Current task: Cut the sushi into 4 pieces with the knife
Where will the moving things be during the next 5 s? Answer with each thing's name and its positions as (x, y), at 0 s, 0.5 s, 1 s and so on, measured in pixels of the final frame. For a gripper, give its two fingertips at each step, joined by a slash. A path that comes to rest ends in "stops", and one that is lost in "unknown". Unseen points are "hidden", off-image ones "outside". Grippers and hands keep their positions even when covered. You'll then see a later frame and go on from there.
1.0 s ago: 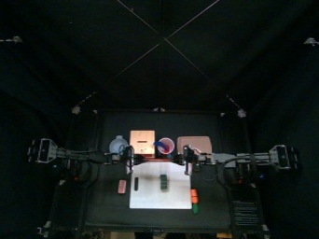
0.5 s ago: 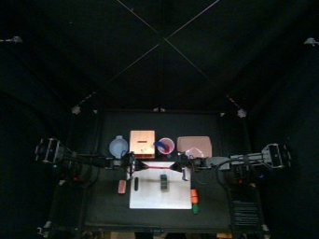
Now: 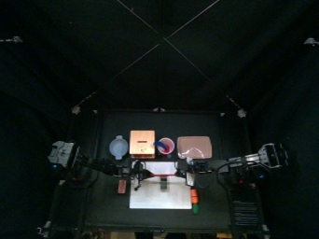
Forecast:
red knife: (163, 175) (165, 176) (165, 176) (165, 177) (165, 175) (164, 175) (165, 179) (165, 181) (165, 183) (165, 180) (165, 176)
dark green sushi piece: (163, 177) (163, 177) (163, 177) (163, 175) (163, 172) stops
left gripper: (154, 175)/(154, 176) (156, 175)/(156, 177) (156, 176)/(156, 178) (156, 177)/(156, 178) (156, 174)/(156, 176) (155, 175)/(155, 176) (155, 179)/(155, 180) (156, 181)/(156, 182) (156, 182)/(156, 184) (157, 179)/(157, 181) (156, 175)/(156, 177)
right gripper: (174, 174)/(174, 176) (176, 175)/(176, 176) (176, 175)/(176, 176) (176, 175)/(176, 177) (176, 174)/(176, 175) (175, 174)/(175, 176) (176, 178)/(176, 180) (176, 180)/(176, 181) (175, 181)/(175, 182) (176, 178)/(176, 179) (176, 175)/(176, 176)

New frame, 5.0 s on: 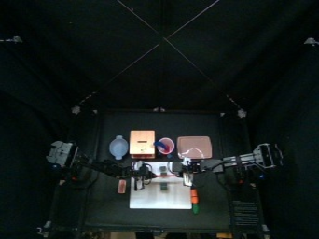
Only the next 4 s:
red knife: (165, 176) (165, 179) (165, 183) (165, 185) (165, 185) stops
left gripper: (156, 175)/(156, 177) (156, 179)/(156, 180) (157, 183)/(157, 184) (157, 185)/(157, 187) (157, 185)/(157, 186) stops
right gripper: (176, 175)/(176, 176) (176, 178)/(176, 180) (176, 182)/(176, 183) (176, 183)/(176, 185) (176, 183)/(176, 185) (175, 183)/(175, 184) stops

